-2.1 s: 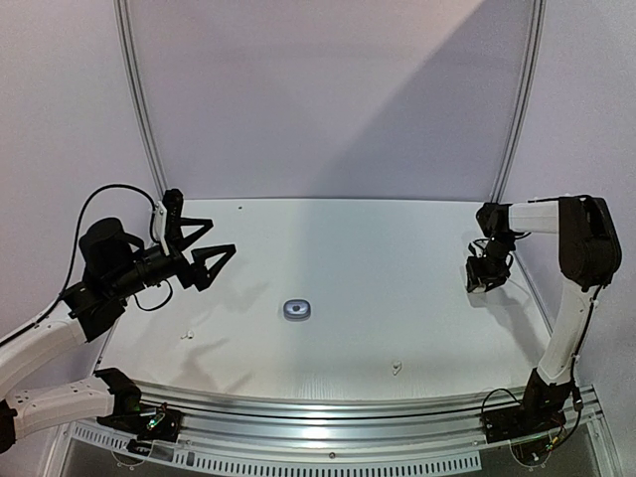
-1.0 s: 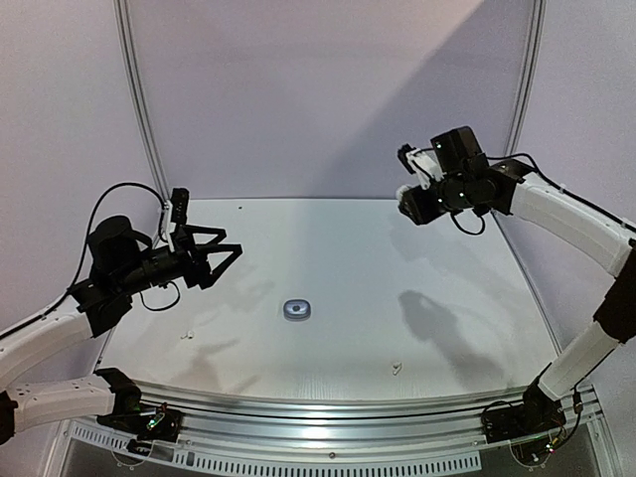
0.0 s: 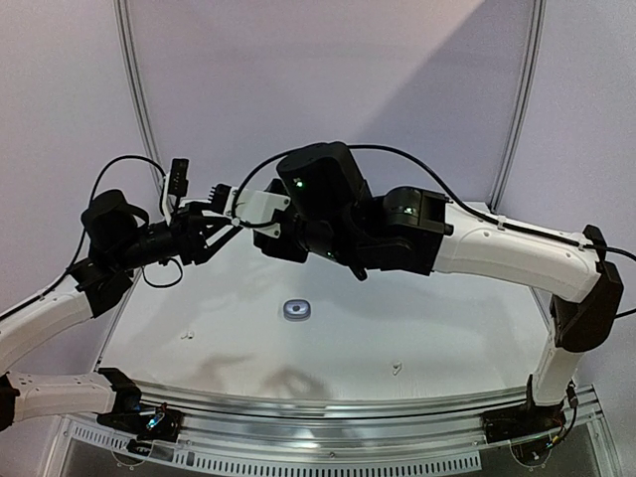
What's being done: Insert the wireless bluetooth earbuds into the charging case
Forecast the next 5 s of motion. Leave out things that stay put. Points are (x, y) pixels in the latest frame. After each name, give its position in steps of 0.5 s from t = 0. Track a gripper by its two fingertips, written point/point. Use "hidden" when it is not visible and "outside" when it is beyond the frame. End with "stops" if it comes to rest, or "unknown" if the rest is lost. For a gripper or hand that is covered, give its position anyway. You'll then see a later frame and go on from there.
robot's left gripper: (237, 211)/(241, 223) (238, 210)/(240, 216) (238, 212)/(239, 216) (230, 217)/(229, 228) (231, 222)/(229, 234) (232, 221)/(230, 233) (237, 219)/(230, 248) (237, 227)/(235, 236) (235, 226)/(233, 236) (235, 229)/(233, 241) (237, 237)/(236, 250)
robot's right gripper: (257, 224)/(266, 196) (243, 235)/(249, 207) (241, 240)/(254, 192) (265, 221)/(284, 183) (245, 249)/(253, 231) (245, 245)/(247, 240) (245, 240)/(247, 234) (245, 238)/(247, 231) (242, 248)/(257, 215) (245, 234)/(263, 200) (247, 238)/(265, 204)

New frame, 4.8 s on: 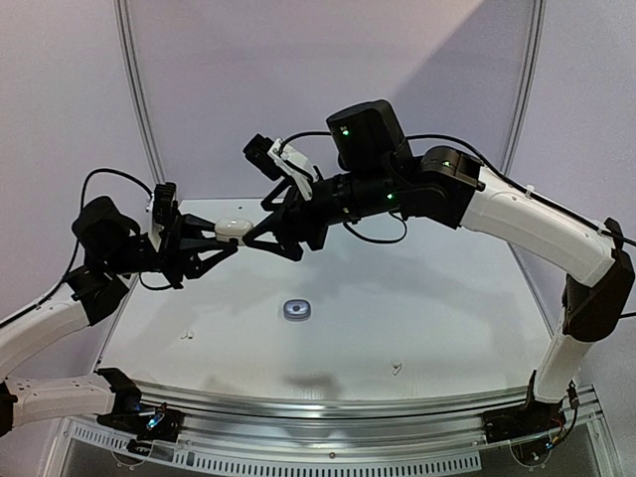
white charging case: (235, 232) (239, 240) (240, 243) (240, 244) (240, 243) (238, 244) (237, 246) (240, 244) stops
robot's left gripper: (236, 235)/(235, 247) (240, 247)/(238, 260) (240, 252)/(238, 264) (240, 251)/(238, 262) (240, 250)/(238, 262) (239, 251)/(237, 263) (240, 238)/(236, 267) (241, 244)/(237, 264) (242, 247)/(239, 259) (242, 246)/(239, 262) (243, 246)/(239, 264)
robot's right gripper: (247, 239)/(265, 204) (246, 213)/(267, 181) (253, 209)/(277, 180) (240, 238)/(257, 201) (239, 242)/(248, 220) (241, 235)/(242, 231) (241, 237)/(242, 232) (245, 230)/(248, 226) stops

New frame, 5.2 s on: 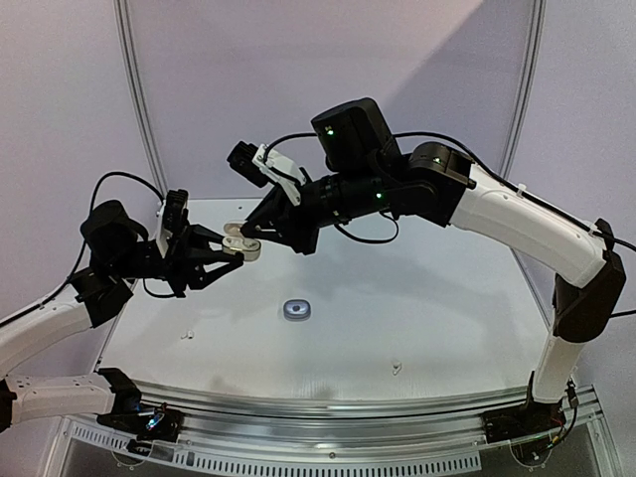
white charging case: (241, 242) (240, 243) (237, 246) (237, 250) (235, 251) (234, 251) (234, 252) (234, 253) (234, 253) (233, 251) (231, 243)
robot's left gripper: (243, 248)/(241, 261) (241, 249)/(239, 261) (238, 252)/(236, 266) (239, 256)/(236, 268) (239, 254)/(238, 264) (236, 256)/(236, 267) (234, 258)/(234, 269) (234, 258)/(234, 269) (234, 259)/(234, 269) (233, 257)/(233, 268) (231, 246)/(233, 256)
robot's right gripper: (245, 230)/(246, 226) (242, 233)/(246, 223) (239, 236)/(245, 221) (236, 239)/(244, 219) (321, 161)/(348, 161) (398, 306)/(423, 309) (381, 356)/(406, 359) (387, 362)/(402, 365) (392, 363)/(400, 364) (374, 330)/(381, 330) (294, 193)/(301, 191)

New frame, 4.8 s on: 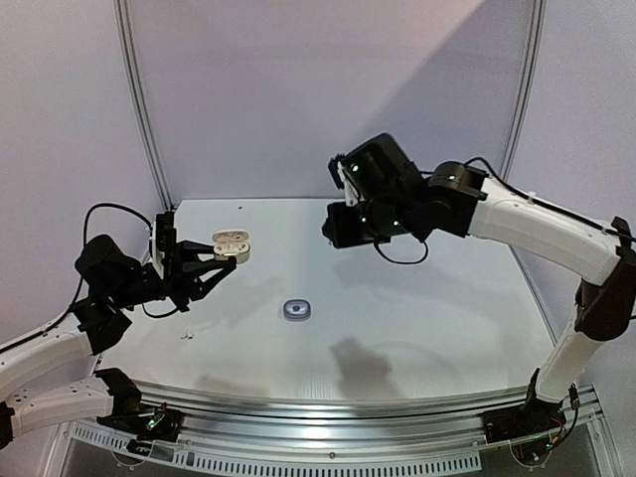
white charging case: (232, 246) (229, 236) (226, 234) (226, 233) (226, 232) (229, 235) (229, 234) (228, 231) (224, 227) (221, 223) (219, 223)
robot's left gripper: (232, 252)/(233, 262) (229, 242)/(232, 252) (228, 239)/(230, 249) (227, 237)/(230, 247) (227, 237)/(229, 247) (230, 241)/(232, 250) (229, 238)/(232, 247) (229, 237)/(232, 247) (225, 230)/(229, 240) (221, 226)/(226, 236) (219, 226)/(224, 236)
robot's right gripper: (325, 233)/(332, 232) (237, 181)/(244, 176) (220, 201)/(226, 194) (227, 216)/(233, 209) (229, 217)/(234, 209) (232, 223)/(237, 216) (232, 224)/(238, 216) (234, 223)/(239, 215) (230, 219)/(235, 210) (227, 213)/(232, 205) (226, 211)/(232, 203)

